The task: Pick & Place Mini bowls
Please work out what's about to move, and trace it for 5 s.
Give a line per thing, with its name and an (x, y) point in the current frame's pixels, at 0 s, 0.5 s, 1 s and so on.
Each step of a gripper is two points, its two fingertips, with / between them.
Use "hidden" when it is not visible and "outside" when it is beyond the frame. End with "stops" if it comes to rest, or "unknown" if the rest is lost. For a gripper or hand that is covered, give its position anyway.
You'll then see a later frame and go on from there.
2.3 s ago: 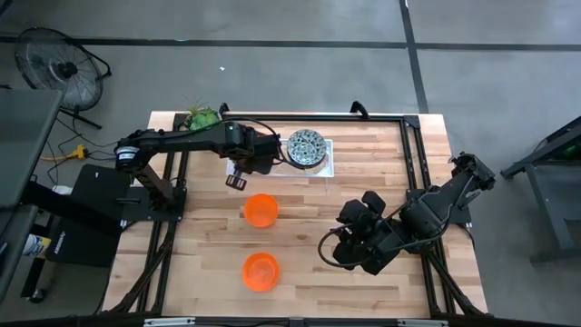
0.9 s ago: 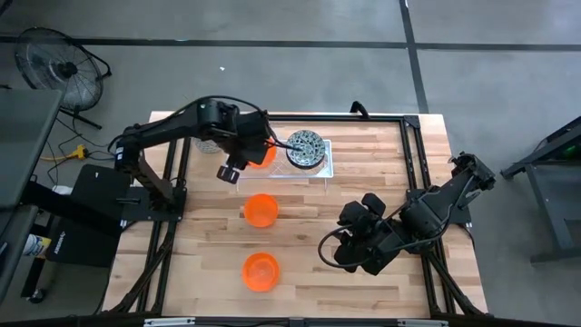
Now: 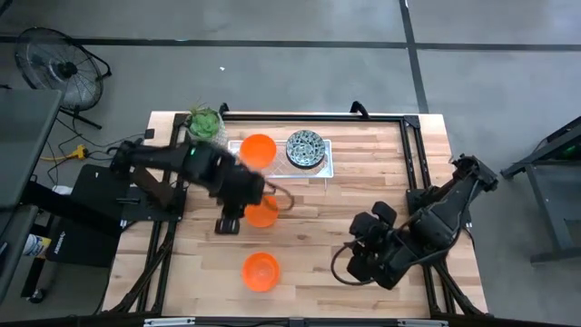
left gripper: (250, 186)/(247, 202) (235, 232)/(232, 248) (236, 252)/(231, 267) (241, 249)/(235, 264) (245, 242)/(238, 257) (249, 235)/(241, 250) (249, 235)/(241, 249) (250, 235)/(242, 249) (254, 238)/(245, 252) (260, 246)/(249, 258) (264, 254)/(253, 266)
right gripper: (350, 238)/(357, 252) (365, 237)/(365, 249) (369, 223)/(366, 231) (366, 209)/(365, 218) (365, 200)/(364, 208) (363, 190)/(364, 199) stops

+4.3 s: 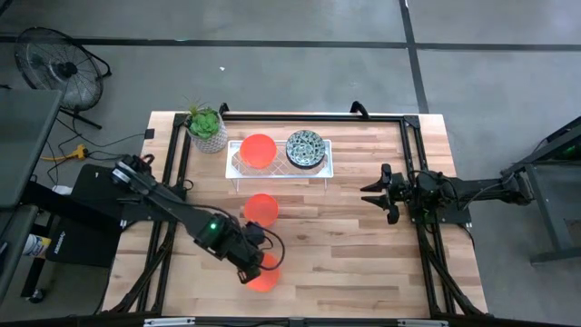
left gripper: (258, 243)/(248, 255) (262, 251)/(251, 263) (264, 258)/(252, 269) (261, 260)/(249, 272) (259, 259)/(247, 271) (256, 261)/(243, 272) (252, 266)/(238, 275) (249, 271)/(233, 278) (249, 273)/(233, 279) (251, 273)/(236, 279) (254, 273)/(238, 279)

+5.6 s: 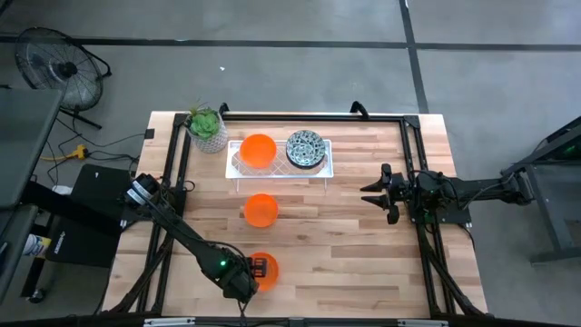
orange mini bowl: (261, 272) (261, 264) (259, 242) (260, 199) (256, 171) (253, 162) (257, 151) (255, 138) (255, 139) (256, 142) (259, 147)
left gripper: (247, 274)/(243, 276) (247, 267)/(243, 269) (246, 245)/(242, 248) (249, 205)/(246, 208) (247, 178)/(244, 182) (244, 168)/(241, 171) (246, 156)/(243, 159) (245, 145)/(242, 147) (245, 146)/(243, 149) (247, 149)/(244, 152) (250, 154)/(247, 157)

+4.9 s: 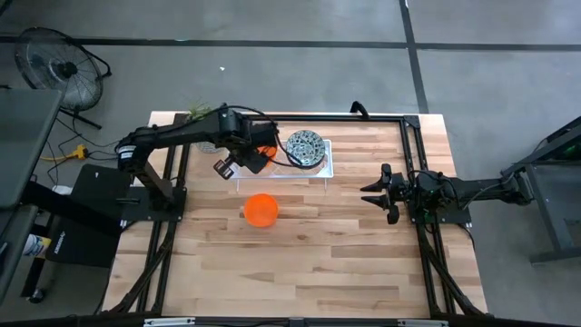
left gripper: (250, 153)/(247, 156) (250, 155)/(248, 158) (251, 155)/(248, 158) (253, 152)/(245, 161) (252, 147)/(241, 159) (252, 140)/(242, 153) (254, 138)/(249, 153) (253, 139)/(252, 153) (252, 141)/(255, 153) (252, 148)/(257, 159) (254, 162)/(256, 173)

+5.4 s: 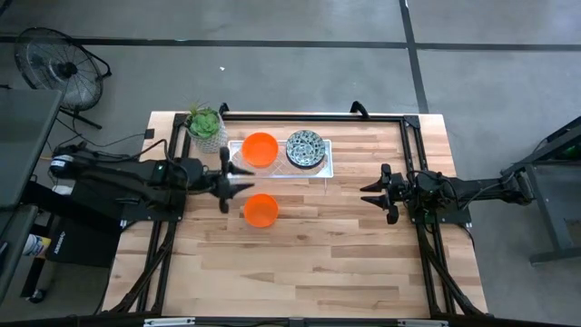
orange mini bowl: (261, 210) (261, 210) (261, 210) (261, 210) (261, 210) (261, 210) (261, 211) (263, 216) (268, 221) (263, 202) (263, 182)
left gripper: (255, 174)/(255, 184) (255, 187)/(253, 199) (256, 201)/(250, 214) (257, 210)/(249, 224) (258, 213)/(249, 227) (257, 216)/(251, 226) (256, 220)/(252, 226) (257, 226)/(255, 229) (261, 231)/(259, 234) (256, 213)/(254, 217) (257, 193)/(255, 197)

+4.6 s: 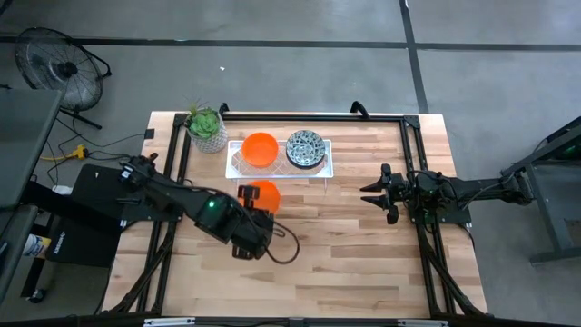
orange mini bowl: (261, 198) (264, 178) (266, 157) (266, 143) (259, 142) (258, 143) (260, 145) stops
left gripper: (255, 210)/(253, 213) (257, 189)/(256, 192) (259, 167)/(258, 171) (259, 153)/(257, 156) (254, 152)/(252, 155) (253, 153)/(251, 157) (255, 155)/(253, 159) stops

